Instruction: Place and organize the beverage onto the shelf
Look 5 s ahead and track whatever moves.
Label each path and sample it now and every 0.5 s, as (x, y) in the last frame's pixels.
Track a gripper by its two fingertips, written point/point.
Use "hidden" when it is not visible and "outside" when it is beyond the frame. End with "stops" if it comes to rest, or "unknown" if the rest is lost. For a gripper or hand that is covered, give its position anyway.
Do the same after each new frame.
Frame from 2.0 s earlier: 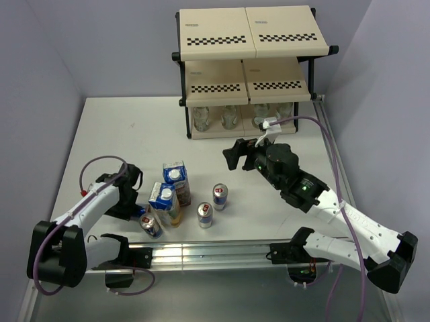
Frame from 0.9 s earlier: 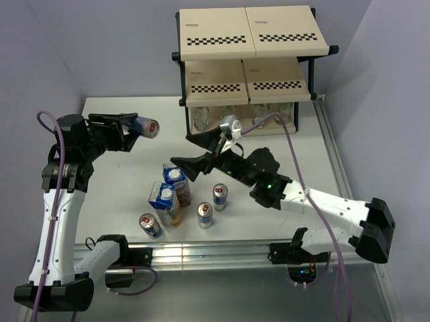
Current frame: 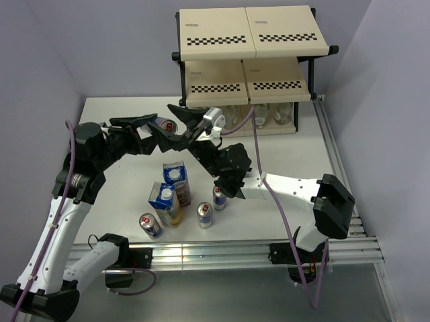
blue and silver Red Bull can: (161, 126) (159, 124) (161, 114) (173, 102) (215, 99) (248, 109) (275, 106) (283, 95) (288, 85) (290, 77) (290, 75)
robot's left gripper: (162, 131)/(156, 115) (160, 128)/(152, 112) (158, 125)/(150, 109) (161, 106)/(153, 78) (164, 86)/(169, 75) (210, 121)/(216, 142) (132, 111)/(158, 119) (116, 141)/(143, 145) stops
robot's right gripper: (149, 122)/(168, 105) (150, 132)/(170, 114) (148, 124)/(162, 111) (170, 102)/(187, 90) (217, 80)/(236, 72) (237, 103)/(254, 95) (267, 96)/(284, 95) (283, 79)/(299, 80) (285, 70)/(301, 72) (287, 66)/(302, 68) (288, 64)/(303, 67)

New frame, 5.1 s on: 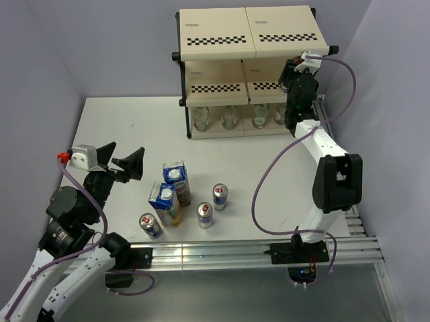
blue and silver Red Bull can: (205, 215) (205, 215) (205, 215) (205, 215) (205, 215) (205, 215) (205, 215) (206, 214) (208, 209) hidden (195, 171)
robot's left gripper: (116, 142)/(142, 146) (116, 142)/(142, 146) (116, 142)/(143, 147) (118, 142)/(145, 146) (121, 122)/(149, 124) (173, 136)/(200, 144) (200, 195)/(224, 208) (195, 202)/(217, 212) (200, 202)/(213, 209) (198, 184)/(212, 192) (190, 168)/(204, 176)
robot's right gripper: (289, 64)/(304, 67) (288, 62)/(303, 65) (286, 63)/(304, 67) (281, 70)/(304, 74) (286, 70)/(310, 75) (296, 95)/(321, 103) (286, 117)/(310, 121) (278, 120)/(302, 122) (268, 126)/(290, 124) (223, 169)/(232, 153) (211, 186)/(217, 163)

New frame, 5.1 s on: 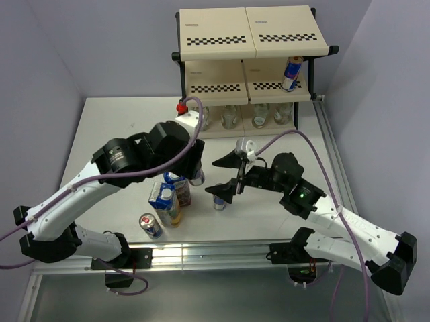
blue and silver Red Bull can: (195, 171) (204, 167) (207, 168) (213, 159) (232, 131) (267, 90) (267, 77) stops
robot's left gripper: (186, 158)/(201, 165) (198, 152)/(212, 160) (200, 153)/(213, 161) (197, 141)/(222, 154) (142, 103)/(173, 99) (103, 131)/(131, 123) (106, 142)/(132, 134) (107, 143)/(133, 136) (108, 143)/(134, 136) (110, 143)/(136, 137) (105, 149)/(129, 136)
robot's right gripper: (205, 187)/(212, 163) (197, 176)/(209, 156) (195, 173)/(206, 156) (196, 168)/(207, 154) (228, 128)/(243, 121) (260, 87)/(276, 87) (261, 72)/(276, 72) (260, 70)/(274, 70) (261, 69)/(275, 69) (258, 69)/(278, 69) (262, 67)/(287, 68)

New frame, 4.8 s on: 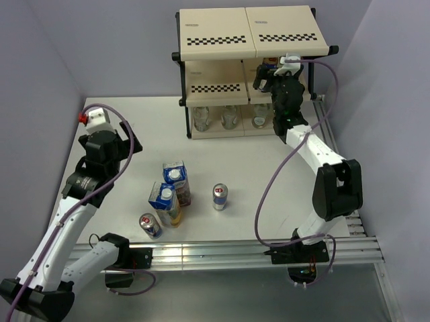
robot's left gripper: (108, 144)/(134, 135) (105, 174)/(126, 156) (125, 211)/(145, 194) (130, 225)/(150, 209) (132, 229)/(151, 214) (124, 216)/(143, 199) (128, 219)/(147, 207) (132, 228)/(153, 218) (135, 227)/(155, 217) stops
robot's right gripper: (259, 67)/(284, 67) (268, 80)/(293, 83) (271, 100)/(296, 104) (272, 101)/(296, 105) (269, 103)/(293, 107) (264, 106)/(287, 109) (261, 108)/(283, 111) (260, 109)/(282, 111) stops

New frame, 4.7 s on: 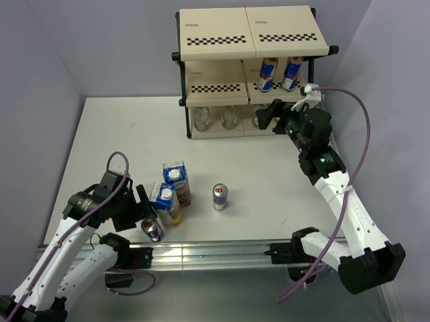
blue and silver Red Bull can: (153, 229) (153, 229) (153, 229) (152, 229) (148, 229) (140, 225) (141, 221) (142, 220) (140, 220) (137, 218) (118, 180)
robot's left gripper: (136, 225)/(156, 215) (137, 226)/(156, 217) (140, 227)/(158, 219) (142, 227)/(158, 220) (141, 225)/(155, 220) (129, 221)/(143, 215) (134, 215)/(147, 209) (133, 215)/(148, 209) (130, 219)/(147, 212) (127, 217)/(142, 211) (109, 184)/(124, 175)
robot's right gripper: (257, 110)/(280, 111) (257, 110)/(279, 112) (257, 110)/(279, 112) (257, 110)/(279, 112) (257, 110)/(279, 112) (257, 111)/(279, 112) (256, 111)/(278, 112) (256, 111)/(278, 112) (256, 111)/(278, 112) (256, 111)/(278, 113) (248, 113)/(269, 111)

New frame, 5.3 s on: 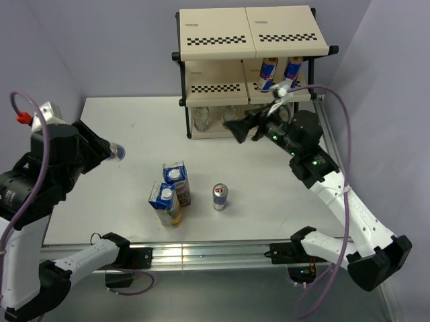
blue and silver Red Bull can: (107, 149) (152, 134) (170, 126) (171, 123) (173, 123) (175, 126) (218, 101) (239, 87) (237, 88) (233, 79) (232, 75)
robot's left gripper: (93, 152)/(108, 141) (133, 131)/(147, 123) (155, 122)/(167, 116) (158, 122)/(170, 115) (157, 116)/(171, 109) (146, 104)/(166, 94) (114, 114)/(138, 101) (86, 153)/(112, 139) (83, 158)/(108, 143) (84, 158)/(108, 143) (86, 158)/(111, 143)
robot's right gripper: (226, 121)/(244, 112) (160, 157)/(176, 130) (170, 135)/(184, 116) (172, 134)/(183, 119) (171, 132)/(183, 115) (174, 136)/(186, 120) (212, 108)/(229, 101) (236, 90)/(252, 87) (231, 94)/(246, 91) (227, 83)/(241, 82) (226, 79)/(240, 79)

